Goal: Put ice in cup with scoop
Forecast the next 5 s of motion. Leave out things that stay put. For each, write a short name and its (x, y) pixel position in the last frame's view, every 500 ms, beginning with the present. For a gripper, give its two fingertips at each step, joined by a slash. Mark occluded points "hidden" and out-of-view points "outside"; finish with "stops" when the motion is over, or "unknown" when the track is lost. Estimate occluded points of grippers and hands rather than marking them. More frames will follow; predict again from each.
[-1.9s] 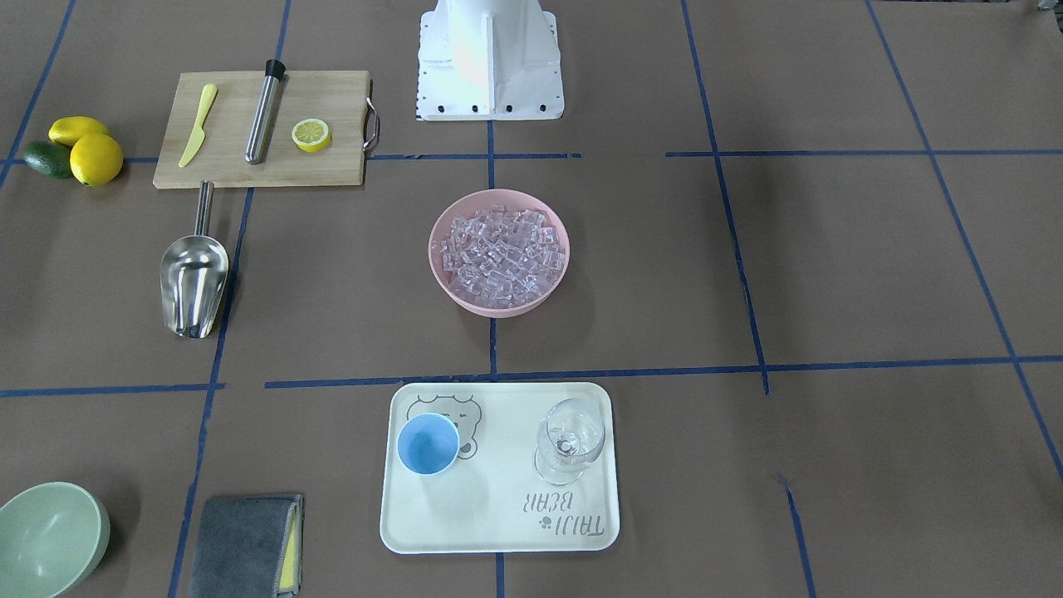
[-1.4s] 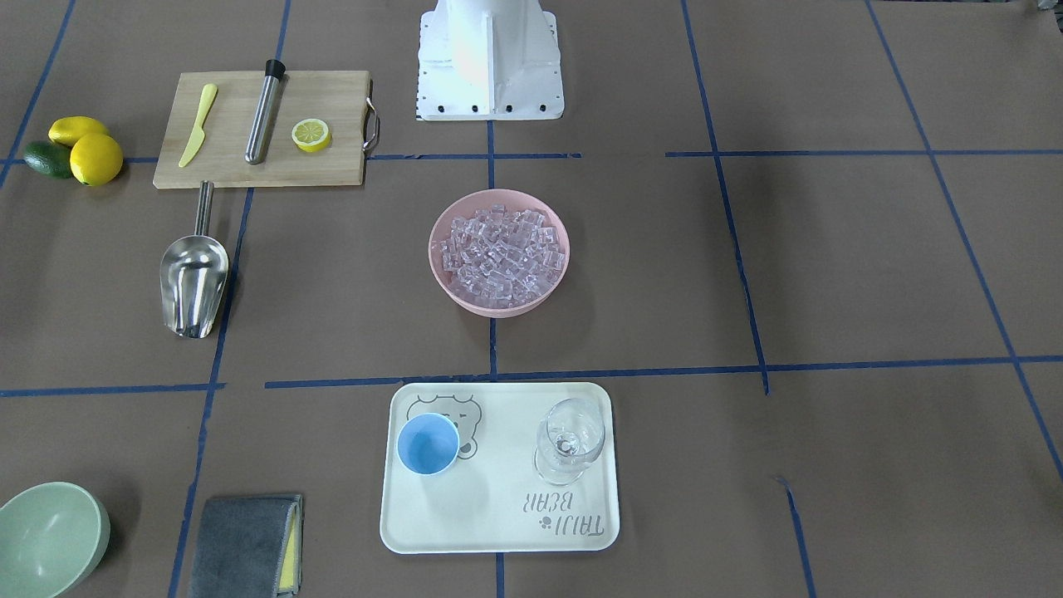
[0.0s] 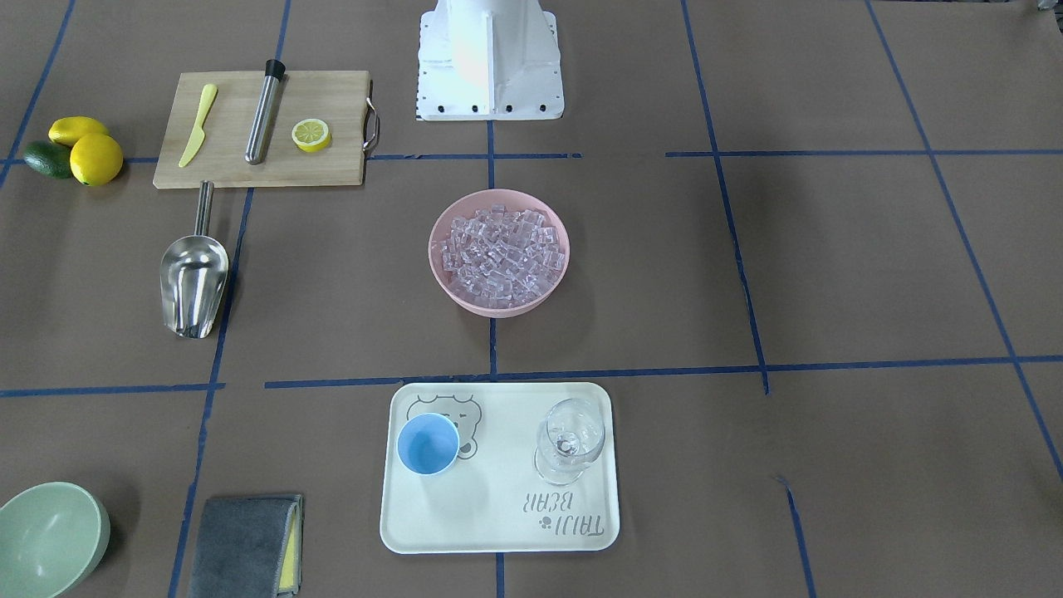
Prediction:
robot's left gripper: outside outside outside outside (971, 311)/(912, 264) (812, 295)/(777, 243) (678, 288)/(657, 236) (590, 280)/(578, 231) (570, 285)/(559, 237) stops
robot's right gripper: outside outside outside outside outside outside outside (69, 224)/outside (123, 222)/(55, 232) (161, 211)/(94, 219) (199, 194)/(135, 198)

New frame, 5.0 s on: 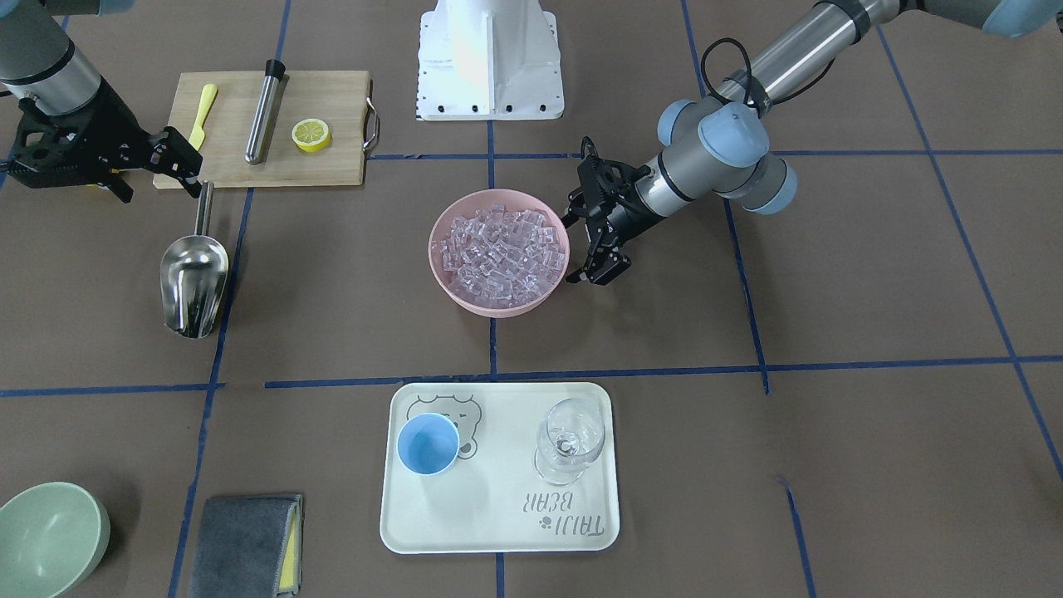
metal scoop: (196, 272) (196, 272) (196, 272) (198, 271) (200, 268) (212, 263) (230, 256) (253, 246) (323, 208) (371, 196) (418, 185)
robot's right gripper: (198, 194)/(134, 198) (220, 189)/(159, 191) (229, 200)/(175, 200) (232, 208)/(184, 208) (228, 204)/(203, 205) (218, 188)/(204, 188) (208, 188)/(193, 192) (207, 192)/(194, 200) (252, 150)/(239, 160) (297, 118)/(285, 127) (350, 110)/(339, 119)

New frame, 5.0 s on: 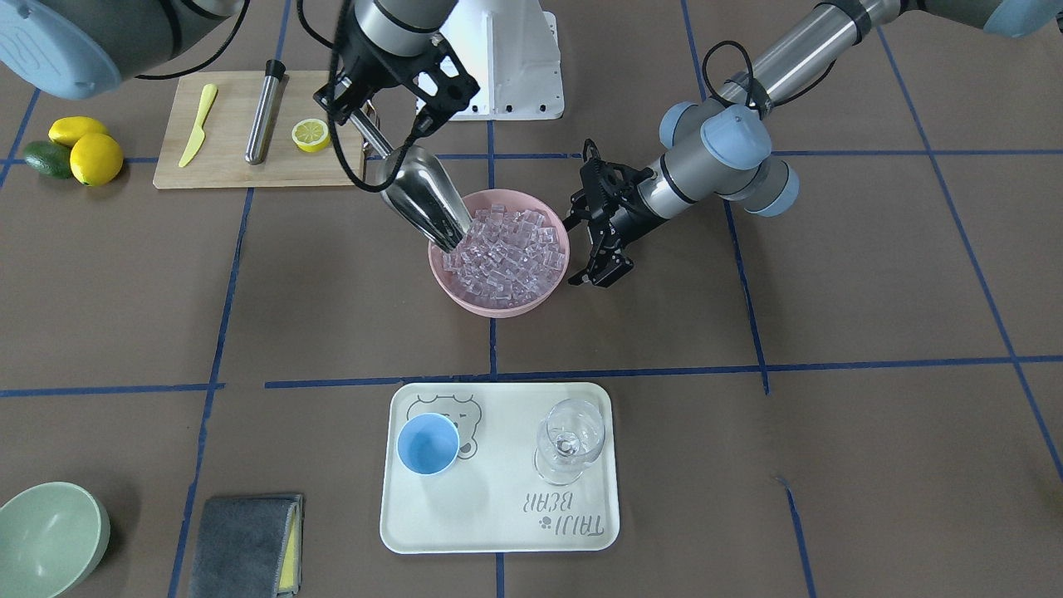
metal scoop: (417, 184) (438, 187) (444, 190) (463, 208) (471, 222) (473, 233) (478, 231) (484, 225) (490, 219) (481, 223) (455, 238)
clear ice cubes: (503, 259) (503, 259) (503, 259) (507, 261) (511, 264) (515, 265) (519, 261) (521, 254) (524, 248) (511, 253) (481, 272)
robot's right gripper: (348, 110)/(337, 119) (380, 111)/(370, 120) (387, 116)/(378, 125) (402, 136)/(393, 145) (417, 172)/(409, 181) (409, 187)/(401, 196) (403, 191)/(395, 200) (415, 197)/(407, 206) (424, 178)/(415, 187) (430, 169)/(420, 179) (414, 175)/(401, 183)

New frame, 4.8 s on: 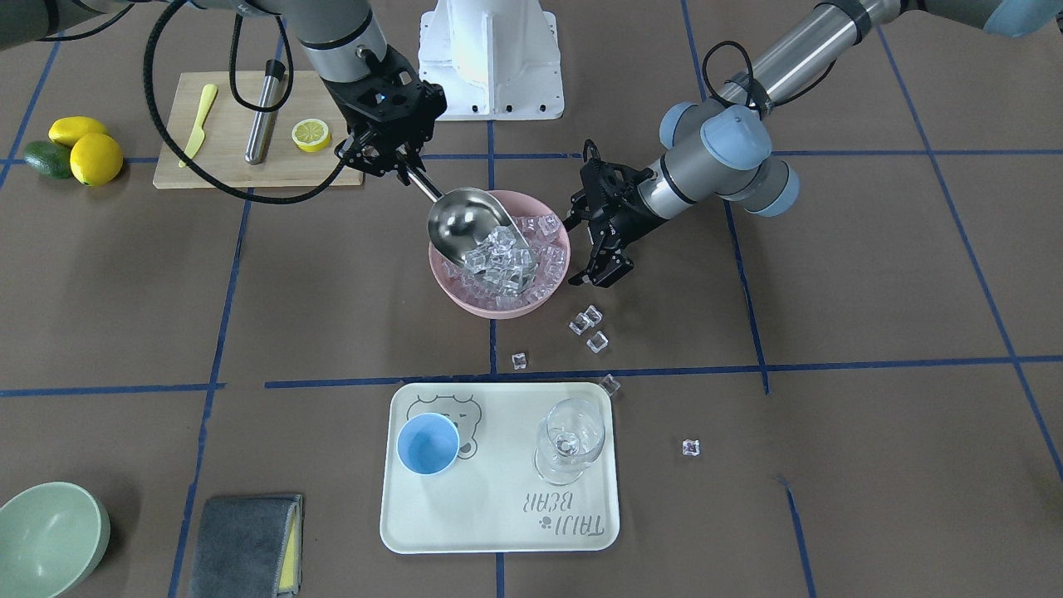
metal scoop: (470, 228) (425, 258) (382, 290) (385, 329) (383, 353) (374, 354) (368, 348) (363, 342) (350, 334) (329, 325) (309, 317)
clear ice cubes: (498, 261) (444, 297) (394, 333) (397, 370) (395, 393) (387, 394) (403, 417) (419, 440) (427, 450) stops
robot's right gripper: (420, 173)/(408, 182) (401, 185)/(387, 192) (371, 201)/(355, 205) (362, 230)/(346, 234) (355, 265)/(338, 270) (329, 257)/(312, 263) (305, 249)/(289, 257) (302, 246)/(286, 254) (304, 245)/(288, 253) (306, 243)/(290, 252) (295, 228)/(277, 235)

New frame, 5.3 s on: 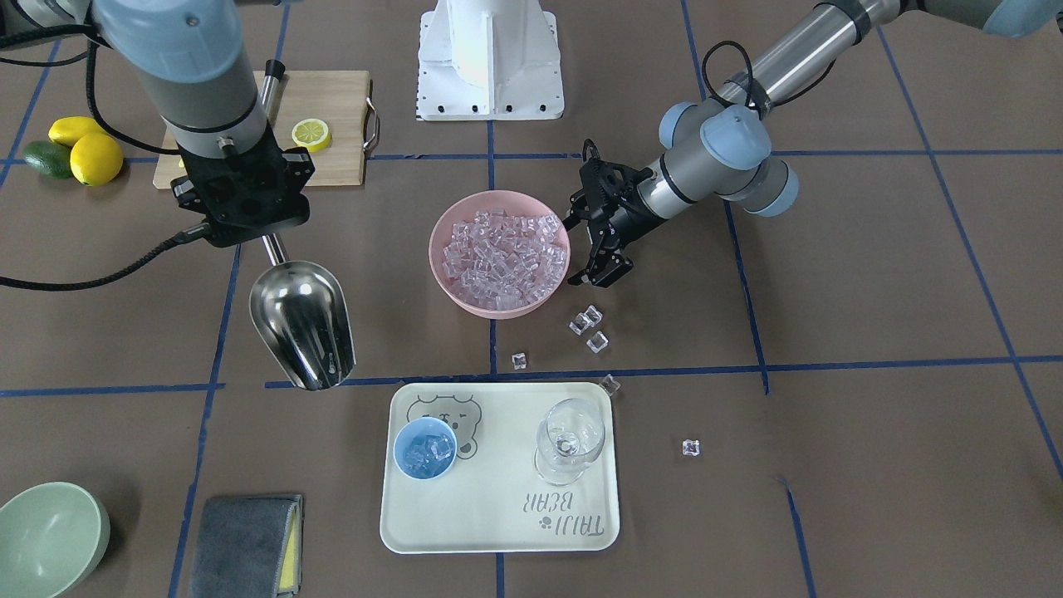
metal scoop: (299, 312) (218, 275) (203, 270) stops
robot's left gripper: (568, 289)/(555, 239) (567, 289)/(555, 239) (567, 289)/(555, 239) (567, 289)/(555, 239) (567, 289)/(555, 239) (567, 289)/(555, 239) (567, 289)/(555, 239) (575, 294)/(561, 244) (626, 322)/(605, 271) (755, 367)/(719, 316) (1010, 400)/(945, 348)
robot's right gripper: (274, 213)/(256, 219) (230, 174)/(212, 175) (215, 181)/(199, 182) (223, 194)/(210, 193) (222, 198)/(209, 197) (233, 198)/(219, 197) (240, 202)/(191, 201) (148, 222)/(83, 230) outside outside outside

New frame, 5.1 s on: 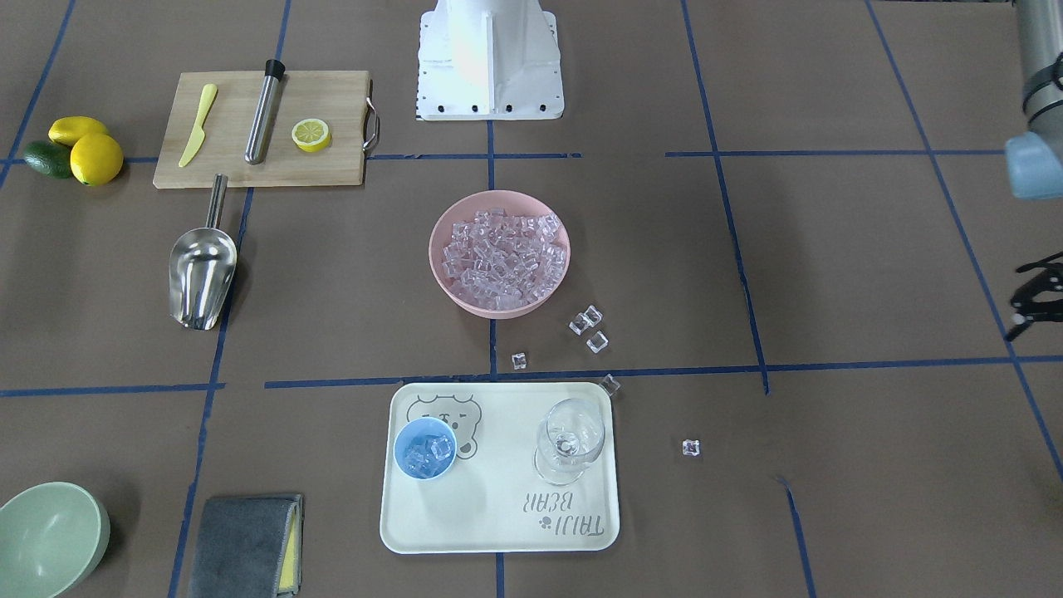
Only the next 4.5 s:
robot's left gripper: outside/(1008, 344) outside outside outside outside outside outside stops

